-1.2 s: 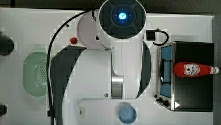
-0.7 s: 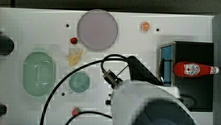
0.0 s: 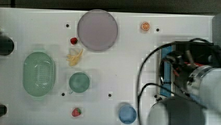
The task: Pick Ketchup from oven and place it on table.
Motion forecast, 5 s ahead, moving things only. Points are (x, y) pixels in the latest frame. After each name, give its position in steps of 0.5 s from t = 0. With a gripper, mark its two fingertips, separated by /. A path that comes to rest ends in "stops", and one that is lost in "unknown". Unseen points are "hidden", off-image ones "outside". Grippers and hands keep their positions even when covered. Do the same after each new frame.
red ketchup bottle: (195, 69) (195, 69) (195, 69) (196, 71) (198, 71) (200, 68) (194, 58) (178, 38) hidden (111, 50) (120, 60)
gripper: (180, 84)/(170, 61) (200, 86)/(197, 65) (201, 82)/(200, 62) (193, 81)/(194, 64) (191, 77)/(191, 64) (195, 75)/(195, 62) (198, 69)/(195, 54) (162, 59)/(153, 43) (123, 62)/(111, 52) (113, 72)/(103, 64) (123, 77)/(115, 70)

